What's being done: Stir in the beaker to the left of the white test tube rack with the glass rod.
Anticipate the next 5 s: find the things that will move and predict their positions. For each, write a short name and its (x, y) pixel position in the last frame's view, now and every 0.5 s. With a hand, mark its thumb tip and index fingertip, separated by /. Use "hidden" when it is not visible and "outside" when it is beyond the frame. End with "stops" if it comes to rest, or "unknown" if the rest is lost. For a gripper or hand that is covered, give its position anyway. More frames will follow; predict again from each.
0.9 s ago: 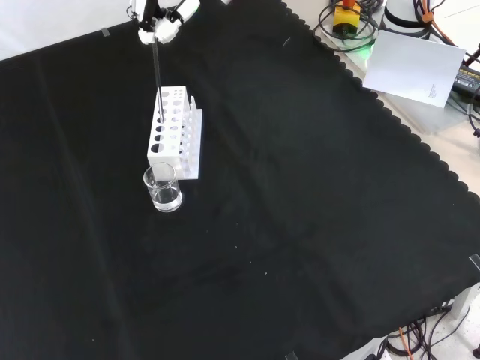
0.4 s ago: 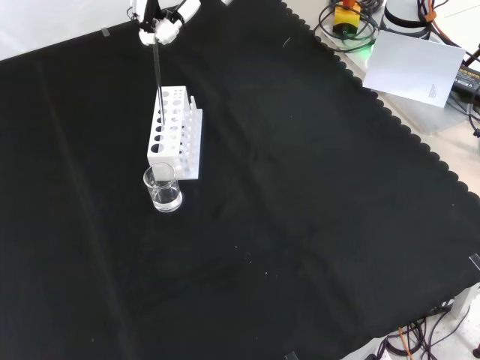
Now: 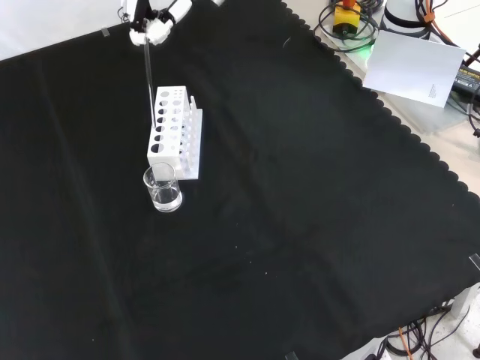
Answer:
glass rod: (150, 75) (153, 101) (152, 113) (151, 126) (150, 139) (153, 148) (163, 151) (161, 159) (149, 155) (151, 156) (157, 160)
white robot hand: (152, 40)/(142, 41) (155, 66)/(145, 67) (155, 77)/(144, 79) (152, 92)/(141, 96) (149, 107)/(139, 112) (152, 118)/(142, 124) (163, 123)/(153, 129) (161, 132)/(152, 138) (147, 126)/(137, 131) (149, 128)/(139, 133) (156, 132)/(146, 138)

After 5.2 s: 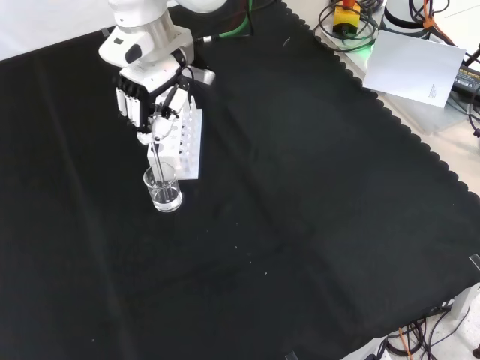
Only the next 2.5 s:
glass rod: (159, 162) (150, 150) (163, 147) (162, 146) stops
white robot hand: (158, 134)/(149, 140) (148, 120)/(137, 125) (163, 119)/(154, 125) (162, 118)/(152, 123) (160, 116)/(150, 122) (159, 115)/(149, 120)

